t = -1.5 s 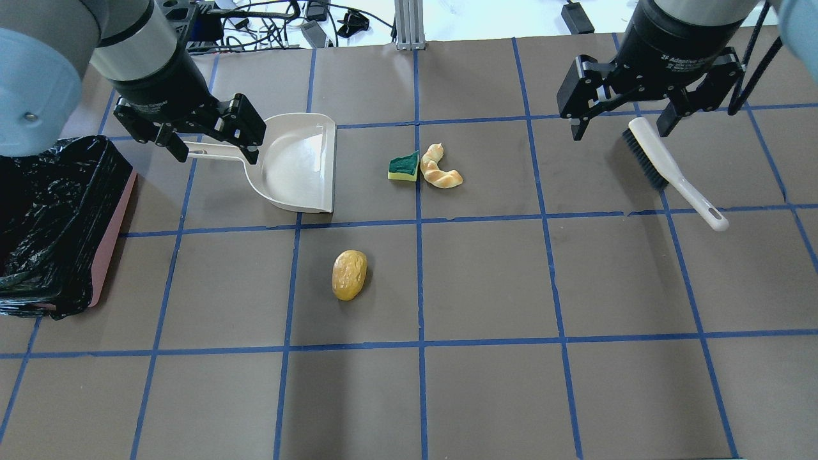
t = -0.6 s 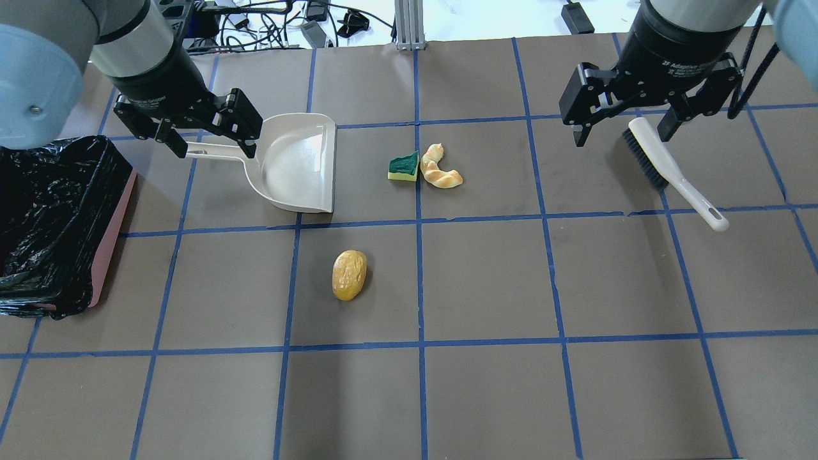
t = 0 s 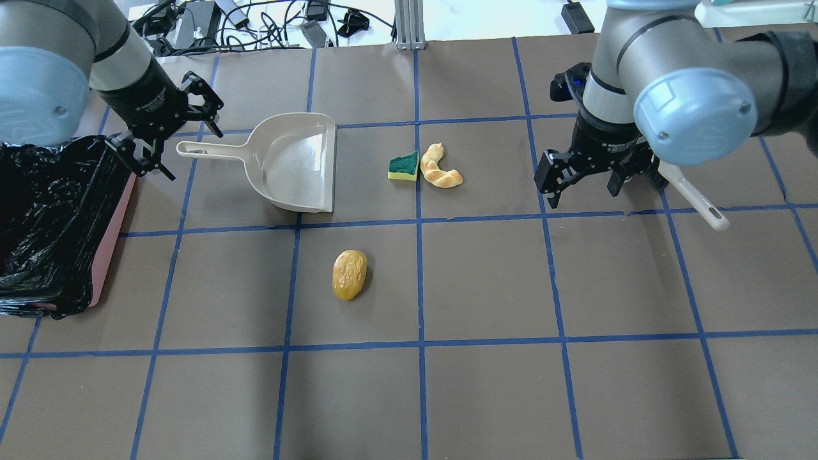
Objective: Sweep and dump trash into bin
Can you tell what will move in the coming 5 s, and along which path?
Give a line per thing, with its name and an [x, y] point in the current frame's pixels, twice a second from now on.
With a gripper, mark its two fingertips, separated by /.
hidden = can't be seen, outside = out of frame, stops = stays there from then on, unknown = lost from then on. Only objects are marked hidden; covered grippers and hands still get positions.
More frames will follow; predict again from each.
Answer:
beige dustpan: [284, 161] [284, 161] [284, 161] [284, 161] [284, 161] [284, 161] [284, 161] [284, 156] [299, 155] [317, 156] [318, 156]
white brush with black bristles: [667, 167] [667, 167] [667, 167] [667, 167] [667, 167] [667, 167] [660, 172] [649, 164] [600, 175] [538, 188] [464, 181]
green and yellow sponge: [404, 167] [404, 167] [404, 167] [404, 167] [404, 167] [404, 167] [404, 167] [404, 167] [404, 167] [400, 167] [366, 167]
croissant: [438, 169] [438, 169] [438, 169] [438, 169] [438, 169] [438, 169] [438, 169] [438, 169] [438, 169] [433, 167] [390, 157]
robot's left gripper: [174, 176]/[217, 138] [201, 162]/[217, 117] [213, 152]/[224, 110] [200, 155]/[208, 115] [201, 164]/[207, 125] [204, 172]/[210, 136] [208, 162]/[211, 148] [208, 150]/[211, 136] [231, 140]/[235, 126] [243, 148]/[246, 135] [245, 151]/[248, 138]
robot's right gripper: [554, 204]/[610, 193] [630, 219]/[675, 202] [697, 219]/[733, 197] [700, 223]/[733, 203] [694, 228]/[725, 212] [697, 228]/[720, 215] [704, 225]/[716, 219] [682, 219]/[696, 215] [604, 231]/[621, 229] [524, 246]/[540, 247] [435, 238]/[449, 241]

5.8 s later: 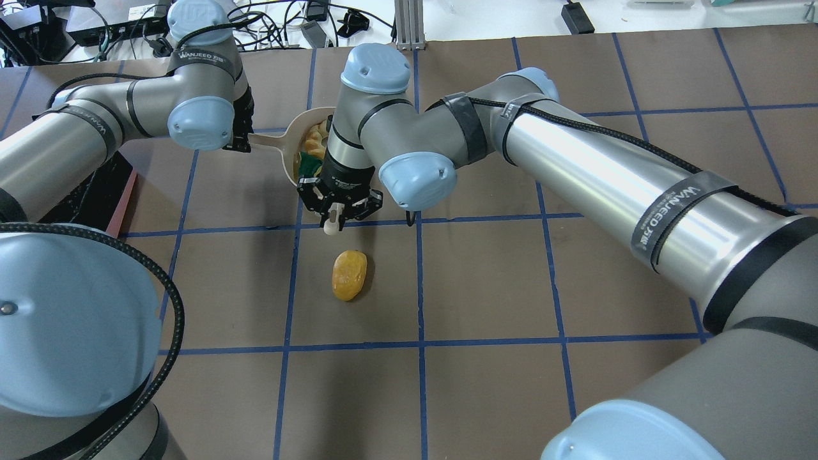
beige dustpan: [320, 156] [303, 157] [276, 187] [272, 225] [275, 251] [279, 253] [279, 251] [280, 249] [271, 213] [199, 189] [99, 174]
white brush with black bristles: [343, 169] [394, 161] [442, 202] [414, 260] [375, 300] [342, 300] [300, 291] [333, 285] [414, 253] [509, 210] [609, 166]
green and yellow sponge: [311, 166] [290, 169] [261, 197] [257, 236] [262, 263] [266, 266] [265, 262] [264, 262] [254, 230] [179, 205] [73, 187]
croissant: [318, 141] [303, 139] [278, 168] [275, 205] [279, 229] [282, 232] hidden [280, 230] [278, 191] [213, 162] [117, 142]
yellow potato: [349, 275] [349, 275] [349, 275] [349, 275] [349, 275] hidden hidden [293, 259] [286, 224] [211, 200] [103, 185]
robot's left gripper: [246, 150]/[249, 137] [228, 141]/[233, 127] [192, 162]/[199, 148] [187, 208]/[195, 194] [193, 237]/[200, 222] [197, 243]/[204, 228] [198, 240]/[203, 225] [199, 238]/[205, 223] [196, 213]/[203, 198] [126, 158]/[134, 142] [6, 146]/[17, 129]
robot's right gripper: [325, 228]/[340, 230] [384, 224]/[400, 226] [453, 259]/[470, 261] [404, 328]/[419, 338] [355, 362]/[370, 371] [315, 367]/[332, 371] [257, 354]/[273, 362] [287, 343]/[302, 351] [408, 330]/[424, 332] [508, 263]/[525, 262] [615, 222]/[633, 221]

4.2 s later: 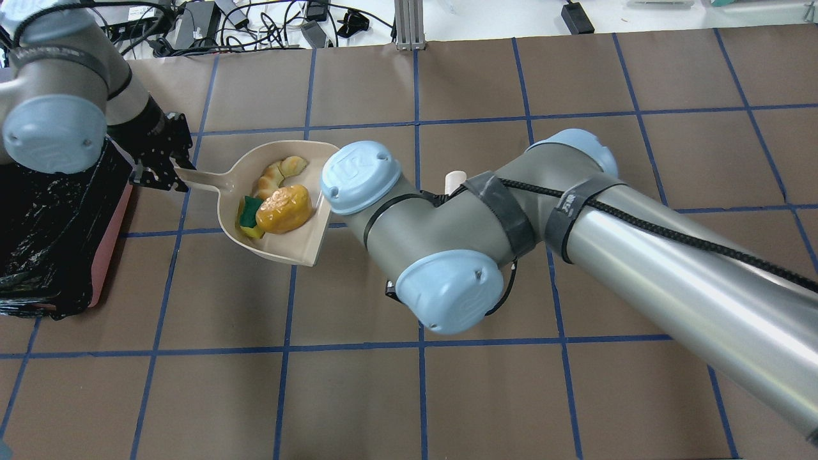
beige dustpan: [267, 199] [167, 184] [69, 170] [17, 175] [8, 169] [14, 158] [18, 140] [13, 125] [10, 119] [10, 116] [16, 115]
white brush with black bristles: [441, 240] [541, 196] [637, 155] [670, 157] [668, 165] [661, 168] stops
green and yellow sponge: [251, 217] [145, 199] [45, 183] hidden hidden hidden [3, 143] [3, 138] [3, 138] [50, 175] hidden
croissant: [277, 175] [182, 155] [88, 137] [26, 142] [14, 138] [24, 131] [29, 117] [22, 152] [33, 248] stops
yellow potato: [284, 210] [176, 195] [70, 182] [7, 190] [1, 186] [3, 187] [6, 197] [43, 250] hidden hidden hidden
robot's left gripper: [185, 192]/[192, 177] [85, 150]/[94, 134] outside outside outside outside outside outside outside outside outside
robot's right gripper: [441, 313]/[458, 313] [545, 243]/[563, 243] [642, 216]/[660, 215] [686, 219]/[703, 218] [683, 226]/[698, 225] [678, 228]/[693, 227] [679, 225]/[694, 224] [680, 222]/[695, 221] [673, 209]/[723, 205] [708, 174]/[766, 169] [771, 134]/outside

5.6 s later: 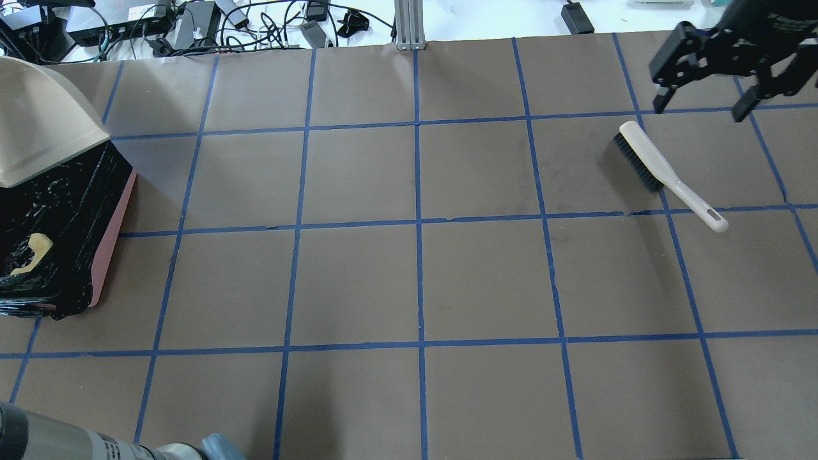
beige dustpan: [28, 116] [94, 108] [195, 116] [258, 139] [277, 154] [283, 154] [284, 151] [284, 151] [282, 153] [278, 158] [275, 161]
robot's left gripper: outside [10, 28]/[26, 15] [104, 74]/[113, 58] [181, 131]/[185, 116] [203, 156]/[207, 142] [206, 149]/[208, 135] [208, 150]/[210, 137] [209, 151]/[211, 138] [208, 155]/[210, 141] [193, 162]/[196, 147] [206, 161]/[210, 146]
robot's right gripper: [659, 110]/[733, 118] [581, 122]/[656, 131] [576, 100]/[651, 110] [566, 121]/[638, 128] [564, 130]/[635, 137] stops

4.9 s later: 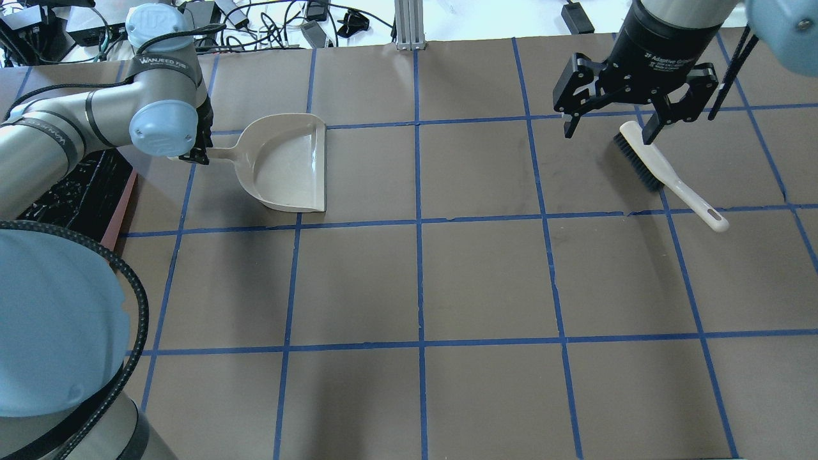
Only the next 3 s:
robot's left gripper: [202, 163]/[205, 148] [199, 147]/[211, 130] [172, 119]/[213, 97] [177, 105]/[230, 89] [176, 120]/[233, 106] [169, 120]/[231, 117] [172, 123]/[236, 123]

